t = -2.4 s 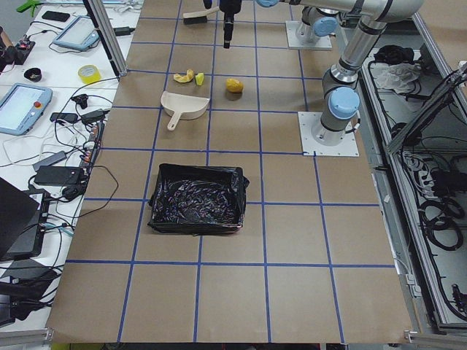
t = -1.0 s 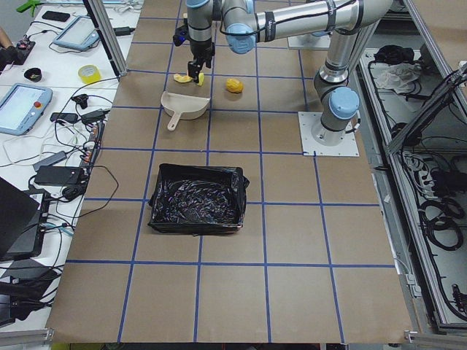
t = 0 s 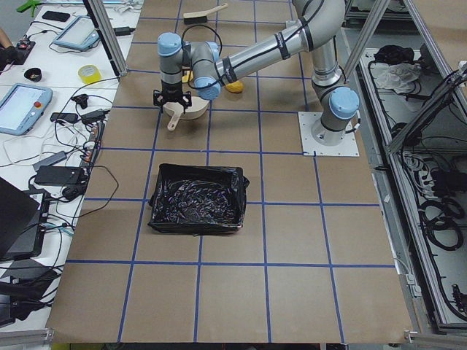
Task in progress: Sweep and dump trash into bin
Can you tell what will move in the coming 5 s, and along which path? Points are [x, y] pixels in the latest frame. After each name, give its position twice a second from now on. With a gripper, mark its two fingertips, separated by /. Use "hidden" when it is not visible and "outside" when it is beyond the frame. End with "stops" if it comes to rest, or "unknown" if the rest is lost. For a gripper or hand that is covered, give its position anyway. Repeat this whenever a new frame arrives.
hand brush with black bristles: [201, 15] [201, 15] [201, 15] [201, 15] [201, 15] [201, 13] [201, 10] [202, 23] [203, 37] [204, 52] hidden
robot's left gripper: [163, 113]/[183, 114] [164, 120]/[181, 122] [168, 123]/[184, 124] [172, 124]/[181, 124] [174, 123]/[181, 124] [175, 123]/[182, 123] [176, 124]/[183, 125] [175, 124]/[182, 124] [175, 122]/[182, 122] stops
robot's right gripper: outside [217, 8]/[211, 1] [218, 15]/[213, 8] [219, 17]/[214, 10] [218, 17]/[215, 13] [218, 14]/[217, 12] [217, 11]/[216, 9] [215, 27]/[216, 25] [220, 46]/[220, 44] [222, 58]/[223, 55] [220, 67]/[221, 64]

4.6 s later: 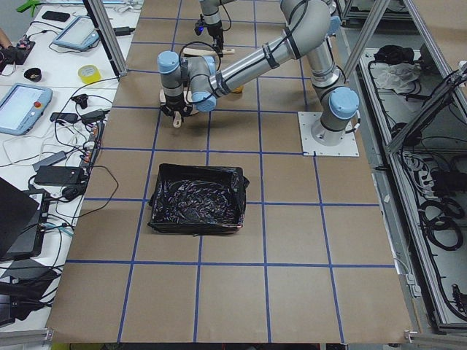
hand brush with black bristles: [204, 54] hidden hidden hidden [204, 94] [210, 95] [207, 80] hidden hidden hidden hidden
robot's right gripper: [222, 59]/[223, 56] [220, 68]/[221, 65] [218, 78]/[220, 75] [216, 92]/[218, 89] [217, 101]/[219, 98] [223, 101]/[225, 99] [222, 86]/[224, 83] [212, 74]/[213, 71] [209, 76]/[209, 73] [208, 82]/[208, 78] [210, 88]/[211, 85]

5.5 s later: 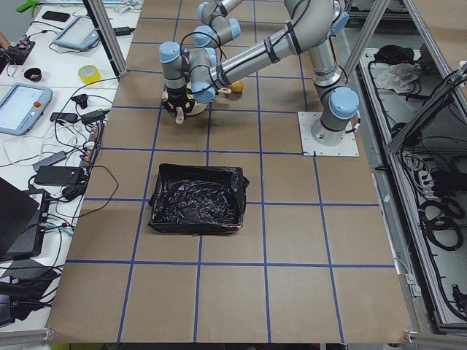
beige dustpan: [185, 101] [185, 101] [185, 100] [190, 103] [197, 106] [207, 107] [218, 107] [225, 108] stops
hand brush with black bristles: [203, 90] [209, 88] [214, 82] [218, 75] [223, 71] [231, 74] [238, 77] [242, 80] [240, 84] [238, 88] [239, 93]
small yellow sponge: [190, 97] [190, 97] [190, 96] [195, 99] [201, 104] [212, 105] [223, 106] [230, 107] stops
orange-yellow potato-shaped lump: [234, 86] [234, 86] [234, 86] [234, 86] [234, 86] [234, 86] [234, 86] [234, 87] [233, 90] [231, 93] [227, 97]
robot's left gripper: [178, 119]/[185, 119] [178, 118]/[185, 118] [179, 117]/[186, 118] [181, 119]/[188, 119] [193, 123]/[200, 123] [211, 120]/[218, 120] [218, 119]/[225, 119] [220, 122]/[227, 122] stops
robot's right gripper: [218, 97]/[218, 94] [223, 95]/[224, 92] [228, 86]/[230, 83] [228, 72]/[229, 68] [239, 66]/[241, 62] [252, 71]/[254, 68] [260, 78]/[261, 75] [262, 83]/[263, 79] [261, 87]/[262, 83] [254, 97]/[256, 94] [251, 106]/[252, 102]

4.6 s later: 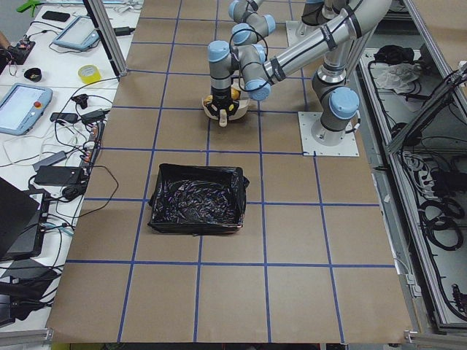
beige dustpan: [225, 109] [225, 109] [225, 109] [222, 111] [220, 113] [216, 119] [217, 130] [215, 152] [212, 175] [205, 198] [199, 208]
hand brush with black bristles: [238, 89] [239, 93] [239, 97] [232, 80] [224, 63] [206, 36] [200, 12] [200, 10] [200, 9] [200, 11] [200, 14]
curved croissant piece: [214, 100] [214, 100] [214, 101] [211, 103] [208, 105] [203, 112] [199, 123] [194, 145] [189, 166] [181, 185] [178, 194]
small yellow sponge: [230, 107] [230, 108] [230, 108] hidden hidden hidden hidden hidden hidden [210, 190] [200, 195]
orange-yellow potato-shaped lump: [231, 93] [226, 97] [221, 101] [217, 101] [213, 103] [208, 108] [206, 117] [203, 138] [201, 154] hidden hidden
robot's left gripper: [220, 122]/[228, 122] [221, 122]/[228, 122] [220, 123]/[227, 122] [219, 123]/[226, 123] [217, 129]/[224, 129] [211, 139]/[219, 139] [212, 151]/[221, 151] [213, 179]/[223, 179] [203, 205]/[214, 206] [191, 227]/[202, 229] [186, 222]/[198, 222]
robot's right gripper: [253, 99]/[255, 96] [251, 106]/[253, 103] [255, 107]/[257, 103] [257, 95]/[258, 91] [242, 76]/[244, 73] [222, 44]/[224, 41] [218, 20]/[219, 17] [218, 14]/[218, 12] [217, 14]/[218, 11] [217, 15]/[217, 13] [216, 18]/[217, 15]

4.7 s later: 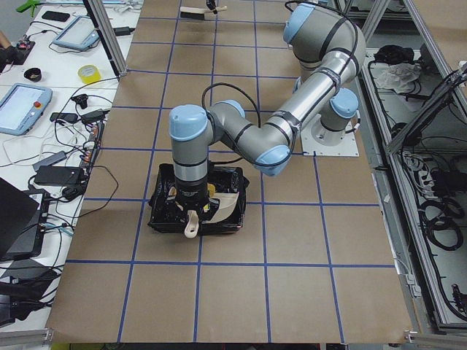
beige dustpan: [203, 208] [196, 208] [195, 194] [193, 179] [197, 145] [191, 128] [183, 115] [177, 102] [178, 105] [180, 108] [181, 109]
small yellow sponge: [210, 190] [192, 199] [198, 207] [206, 215] stops
robot's left gripper: [189, 228]/[200, 229] [186, 222]/[198, 221] [184, 208]/[195, 208] [180, 192]/[191, 193] [183, 164]/[192, 165] [180, 130]/[188, 130] [168, 121]/[175, 121] [169, 119]/[176, 119] [174, 122]/[181, 122] [171, 117]/[187, 117] [188, 84]/[204, 80]
robot's right gripper: [217, 16]/[217, 14] [217, 18]/[217, 16] [217, 20]/[217, 18] [217, 20]/[217, 17] [214, 15]/[215, 7] outside outside outside outside outside outside

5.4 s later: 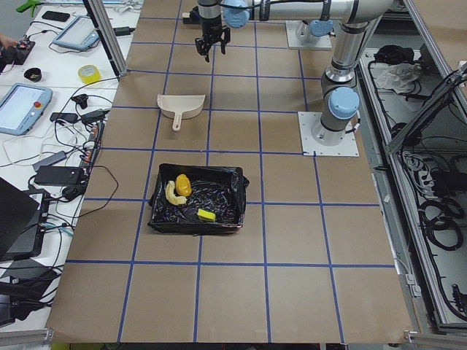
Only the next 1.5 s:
robot's left gripper: [208, 62]/[222, 55] [221, 49]/[230, 38] [226, 47]/[230, 33] [226, 49]/[229, 35]

